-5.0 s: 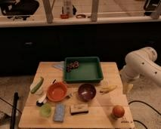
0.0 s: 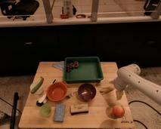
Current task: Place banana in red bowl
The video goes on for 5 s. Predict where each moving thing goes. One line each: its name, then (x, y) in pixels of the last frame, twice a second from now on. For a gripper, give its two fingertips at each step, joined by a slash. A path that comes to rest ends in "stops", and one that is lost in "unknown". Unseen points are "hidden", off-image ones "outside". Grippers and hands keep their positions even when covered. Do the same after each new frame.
robot gripper: (118, 100)/(110, 83) (118, 100)/(110, 83) (118, 100)/(110, 83) (118, 100)/(110, 83) (118, 100)/(110, 84) (117, 100)/(109, 85) (116, 101)/(109, 85) (114, 100)/(108, 85) (113, 99)/(108, 85) (112, 96)/(109, 87) (112, 93)/(110, 89)

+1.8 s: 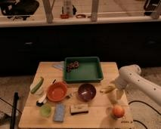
yellow banana: (109, 89) (109, 89) (109, 89) (109, 89) (109, 89) (109, 90) (109, 90) (107, 90) (103, 90) (99, 90) (95, 89)
robot gripper: (118, 100)/(110, 84) (117, 100)/(110, 84) (117, 101)/(109, 85) (115, 100)/(108, 85) (113, 100)/(107, 85) (113, 97)/(109, 87) (112, 94)/(110, 89) (109, 93)/(108, 89) (105, 93)/(103, 89) (101, 93)/(99, 89) (96, 93)/(95, 88)

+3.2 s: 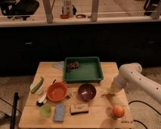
yellow banana: (109, 90) (105, 90) (101, 90) (97, 89) (93, 89) (89, 89) (85, 88) (81, 88) (77, 88) (72, 87) (68, 87)
robot gripper: (112, 93)/(110, 89) (107, 93)/(106, 89) (103, 93)/(102, 89) (99, 93)/(97, 89) (95, 93)/(93, 88) (90, 93)/(89, 88) (86, 93)/(84, 88) (82, 93)/(80, 87) (77, 92)/(76, 87) (73, 92)/(71, 87) (69, 92)/(67, 87)

